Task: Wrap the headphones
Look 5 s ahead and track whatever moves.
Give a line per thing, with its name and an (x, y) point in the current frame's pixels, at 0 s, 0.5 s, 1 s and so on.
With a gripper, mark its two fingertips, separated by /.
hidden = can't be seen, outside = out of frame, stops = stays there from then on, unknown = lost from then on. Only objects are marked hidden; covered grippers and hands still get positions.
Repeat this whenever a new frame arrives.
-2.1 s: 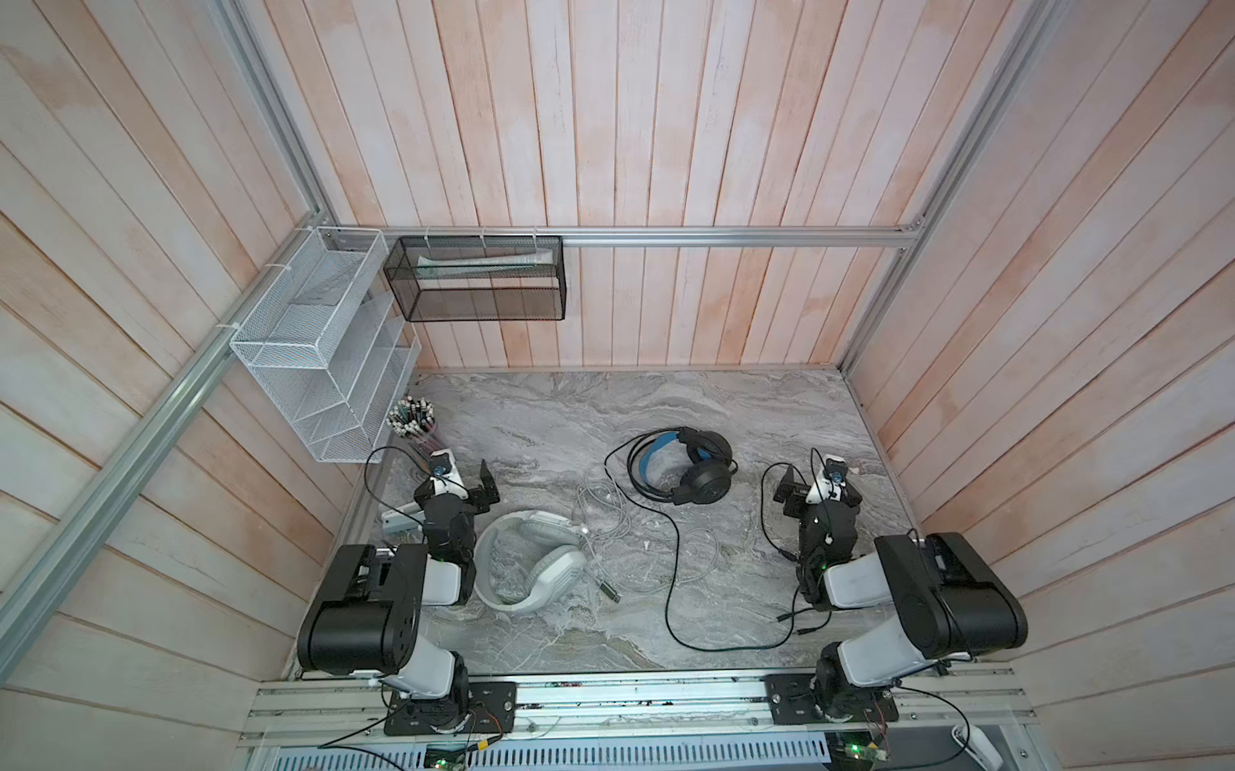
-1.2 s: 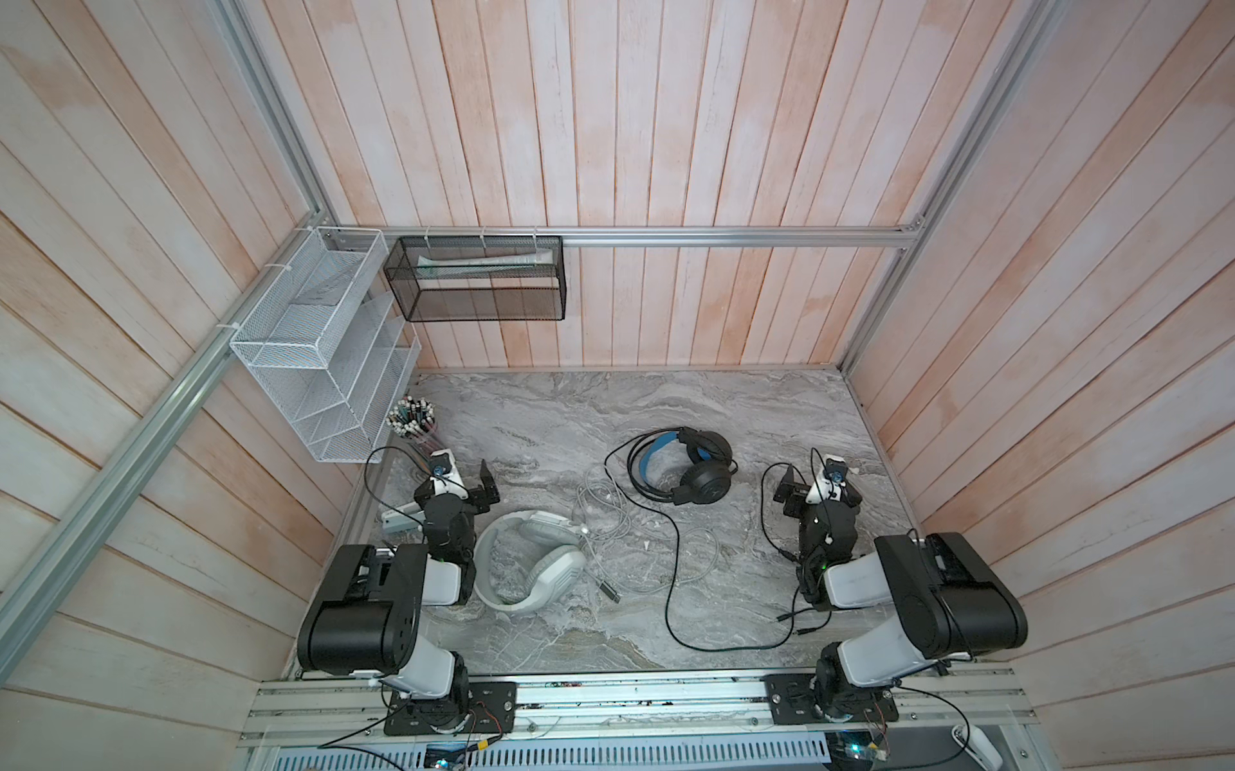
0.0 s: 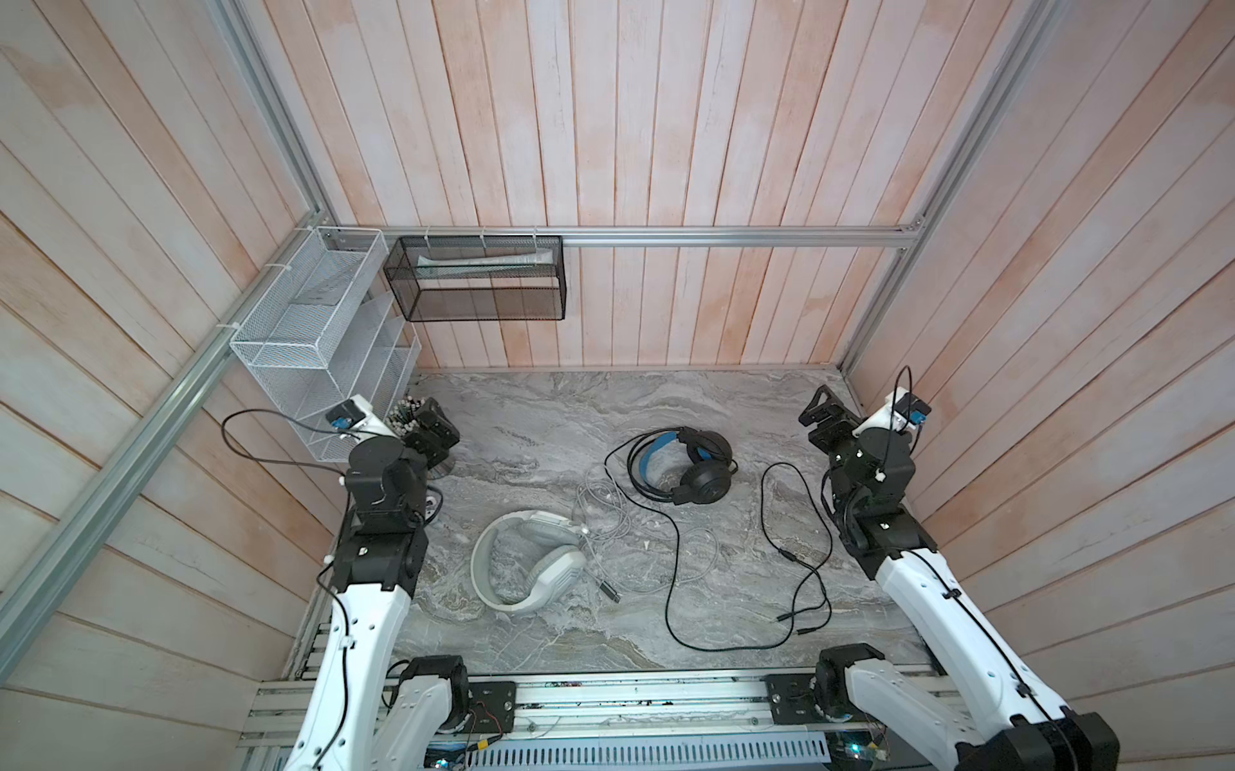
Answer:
white headphones with cable: (533, 563) (533, 563) (533, 563) (533, 563) (533, 563) (533, 549) (544, 520) (551, 465) (547, 432) stops
robot's left gripper: (389, 435)/(434, 403) (436, 552)/(476, 514) (459, 604)/(499, 564) (469, 606)/(503, 567) (471, 597)/(499, 570) (474, 582)/(488, 571) (488, 564)/(492, 562) (483, 477)/(487, 475) (448, 405)/(454, 403) (453, 425)/(458, 424) (453, 438)/(458, 437)
robot's right gripper: (824, 389)/(861, 417) (790, 424)/(830, 449) (785, 448)/(828, 469) (777, 458)/(818, 477) (770, 455)/(805, 466) (757, 463)/(785, 470) (736, 482)/(758, 487) (705, 513)/(719, 500) (661, 537)/(673, 510) (644, 531)/(661, 502) (640, 530)/(650, 518)

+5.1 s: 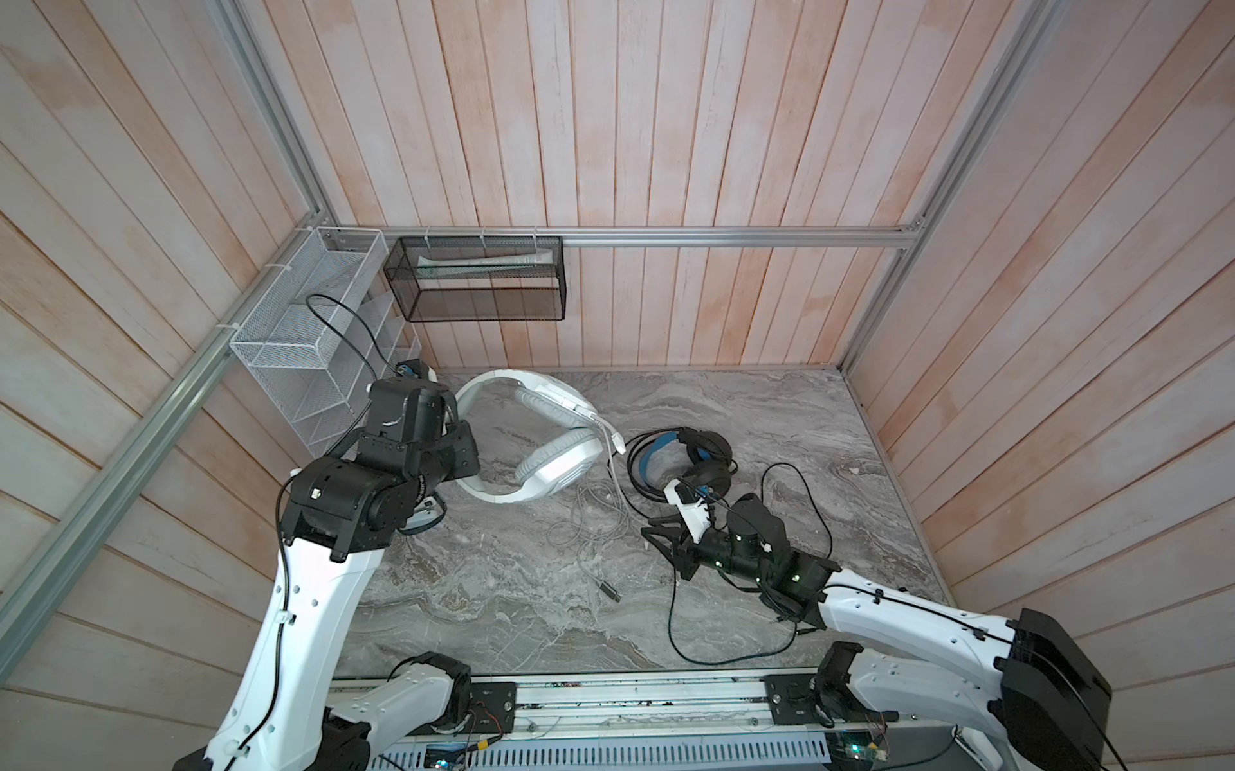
white headphones with cable: (542, 436) (557, 473) (573, 510) (586, 541) (592, 547) (596, 553) (590, 538) (580, 510) (570, 484) (564, 465) (557, 439)
robot's left gripper: (452, 440)/(457, 439) (453, 464)/(458, 464) (488, 489)/(492, 490) (525, 496)/(529, 498) (530, 497)/(534, 499) (535, 501)/(539, 503) (529, 503)/(533, 504) (530, 492)/(534, 493) (507, 474)/(511, 473) (496, 467)/(501, 466) (480, 444)/(485, 443)
robot's right gripper: (642, 529)/(647, 522) (625, 539)/(625, 538) (649, 486)/(650, 485) (628, 460)/(629, 459) (619, 448)/(620, 447) (610, 452)/(623, 439) (612, 461)/(639, 435) (660, 459)/(695, 436) (637, 531)/(660, 506) (612, 503)/(628, 487) (607, 500)/(608, 500)

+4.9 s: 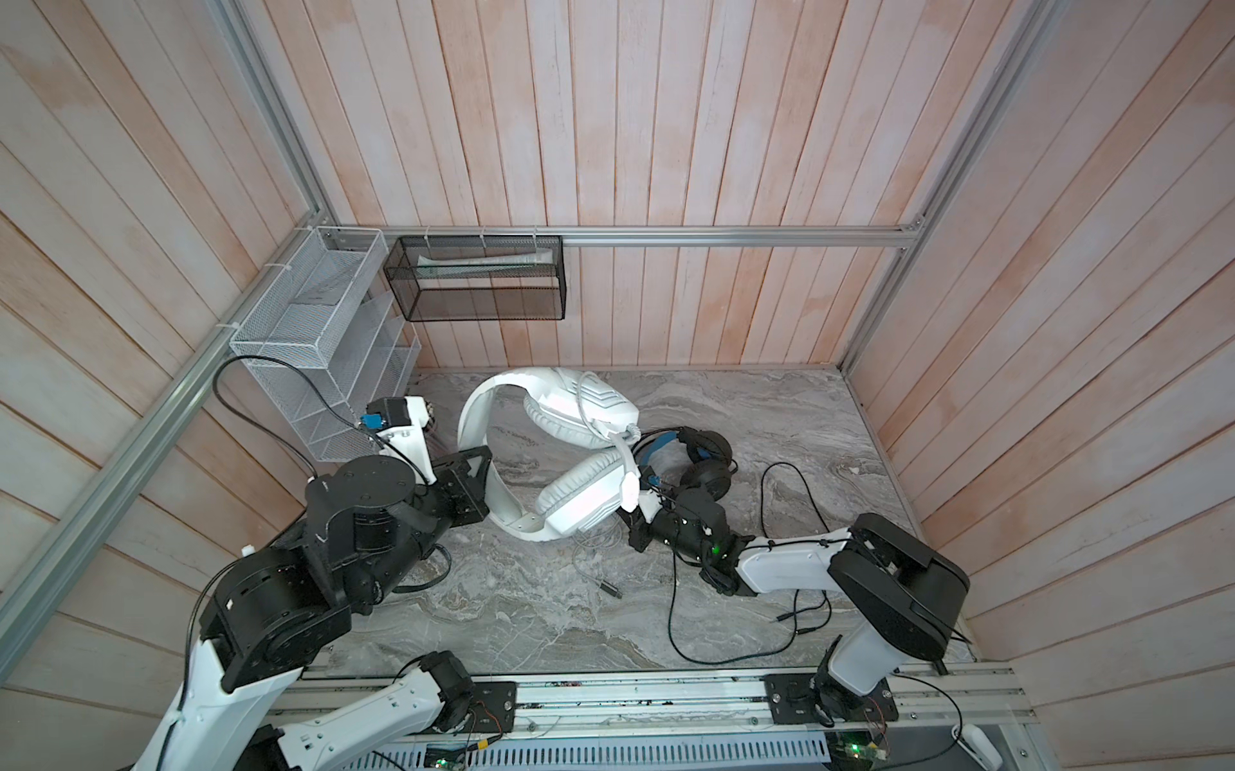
white headphones with cable: (558, 451) (556, 393) (540, 401) (552, 461) (541, 475) (540, 474) (543, 470) (546, 465) (550, 492) (554, 518) (557, 509)
robot's left gripper: (486, 453)/(490, 451) (469, 404)/(474, 402) (463, 418)/(468, 416) (481, 467)/(485, 466) (482, 489)/(486, 488) (483, 457)/(486, 455) (484, 457)/(486, 454) (484, 488)/(487, 485) (494, 515)/(498, 514) stops
robot's right gripper: (608, 499)/(609, 498) (594, 531)/(594, 530) (584, 551)/(584, 550) (579, 512)/(579, 511) (596, 486)/(596, 485) (636, 533)/(637, 531) (588, 584)/(588, 583) (555, 596)/(555, 594) (575, 528)/(575, 526) (590, 515)/(590, 514) (593, 502)/(593, 500)

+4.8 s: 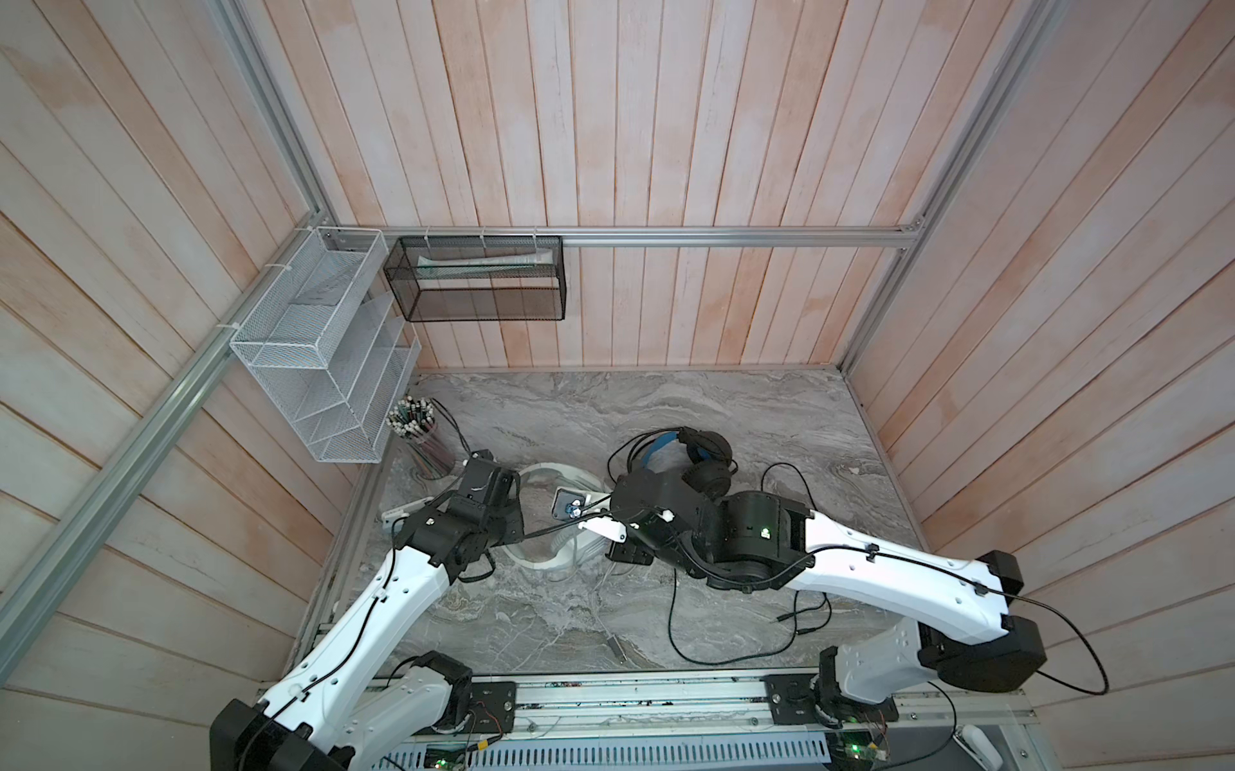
white headphones with cable: (556, 515) (558, 501) (567, 499) (563, 499) (573, 509) (577, 514) (565, 495) (545, 439) (525, 377) (519, 360) (516, 354)
robot's left gripper: (502, 519)/(506, 518) (500, 503)/(505, 503) (514, 504)/(518, 503) (519, 517)/(522, 515) (536, 530)/(538, 528) (534, 538)/(537, 536) (528, 533)/(531, 531) (510, 456)/(512, 454) (478, 409)/(481, 407) (463, 381)/(466, 378) (463, 381)/(467, 378)
robot's right gripper: (596, 502)/(597, 501) (576, 523)/(576, 522) (549, 527)/(550, 525) (566, 541)/(566, 540) (567, 529)/(568, 528) (585, 503)/(586, 502) (570, 531)/(571, 529) (611, 571)/(615, 562) (623, 580)/(644, 553) (629, 551)/(649, 539) (619, 555)/(629, 550)

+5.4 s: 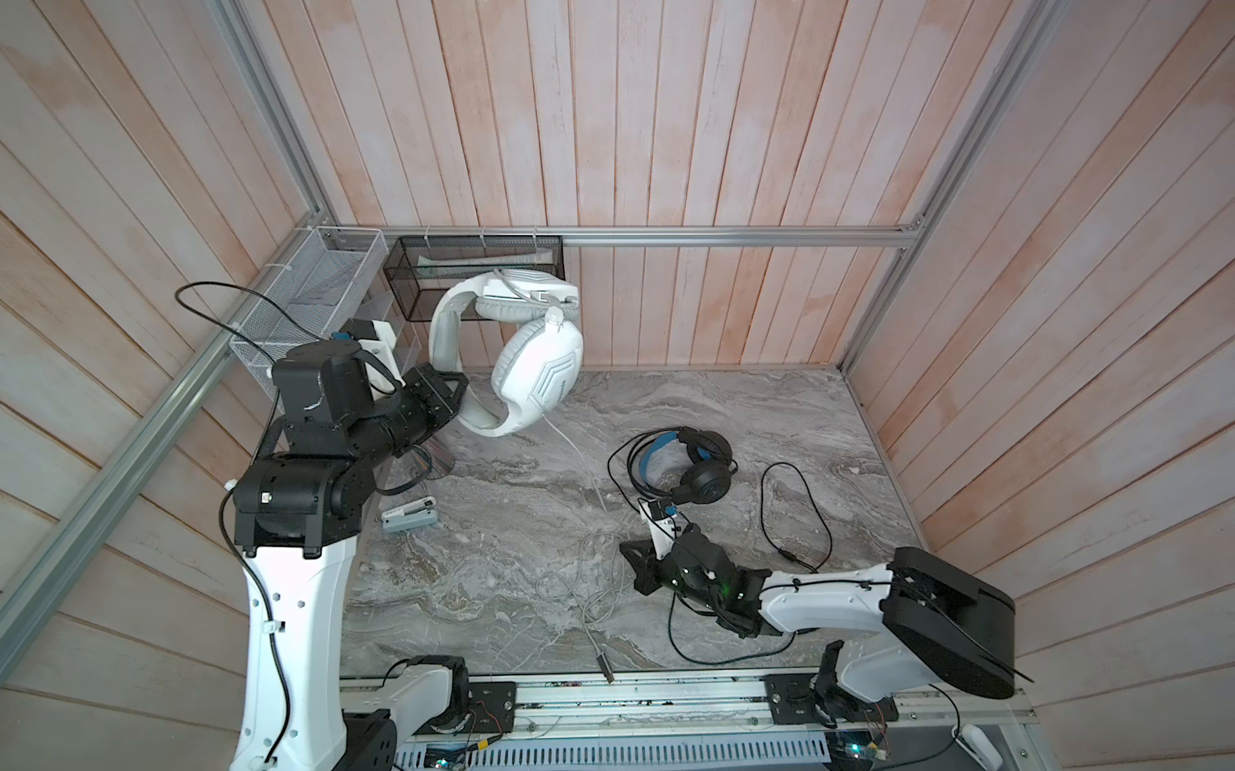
white headphones with cable: (513, 349) (511, 355) (514, 357) (514, 361) (513, 364) (513, 379) (544, 436) (571, 499) (583, 513) (600, 507) (606, 499)
robot's left gripper: (462, 382)/(465, 379) (459, 386)/(463, 383) (461, 390)/(464, 387) (461, 395)/(465, 393) (457, 393)/(461, 390) (453, 397)/(456, 395) (480, 453)/(484, 452) (506, 494)/(511, 494) (516, 501)/(520, 501) (545, 499)/(549, 499) (561, 503)/(565, 502)
robot's right gripper: (618, 544)/(619, 544) (638, 512)/(652, 502) (627, 548)/(644, 542) (629, 528)/(629, 527) (646, 463)/(646, 463) (609, 545)/(610, 545) (584, 553)/(585, 552) (629, 481)/(630, 480) (624, 453)/(625, 452) (613, 443)/(613, 443) (612, 448)/(612, 447)

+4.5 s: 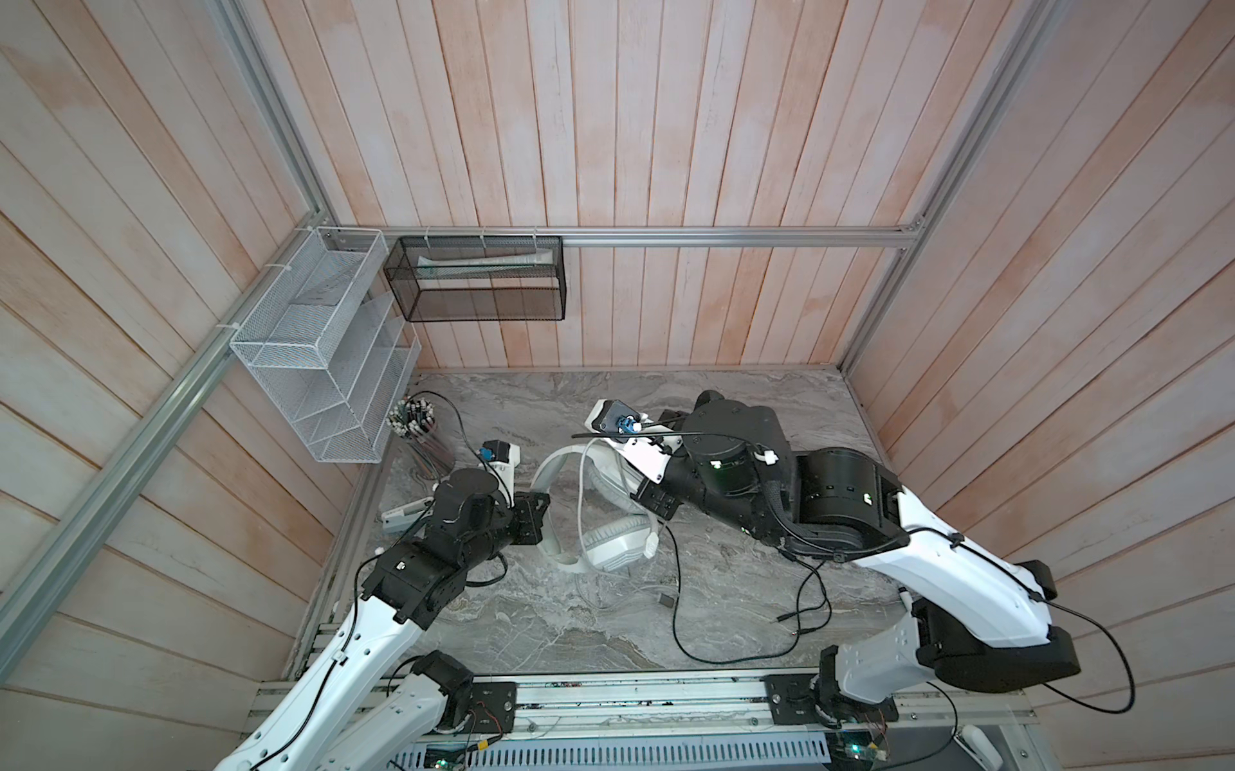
white headphones with cable: (600, 507) (606, 499) (614, 523) (619, 535) (609, 531) (599, 518) (585, 473) (579, 424) (578, 412) (576, 403) (556, 363)
robot's left gripper: (545, 499)/(549, 499) (561, 503)/(565, 502) (567, 526)/(570, 526) (570, 529)/(573, 529) (553, 531)/(556, 530) (541, 514)/(545, 514) (517, 474)/(521, 473) (515, 430)/(519, 428) (512, 418)/(516, 416) (512, 416)/(516, 415) (499, 397)/(503, 395)
robot's right gripper: (613, 443)/(613, 443) (612, 448)/(612, 447) (632, 427)/(633, 427) (606, 430)/(606, 429) (632, 414)/(632, 413) (630, 409)/(631, 408) (630, 442)/(645, 428) (635, 504)/(656, 484) (596, 528)/(611, 507) (591, 503)/(598, 495) (616, 499)/(617, 498)

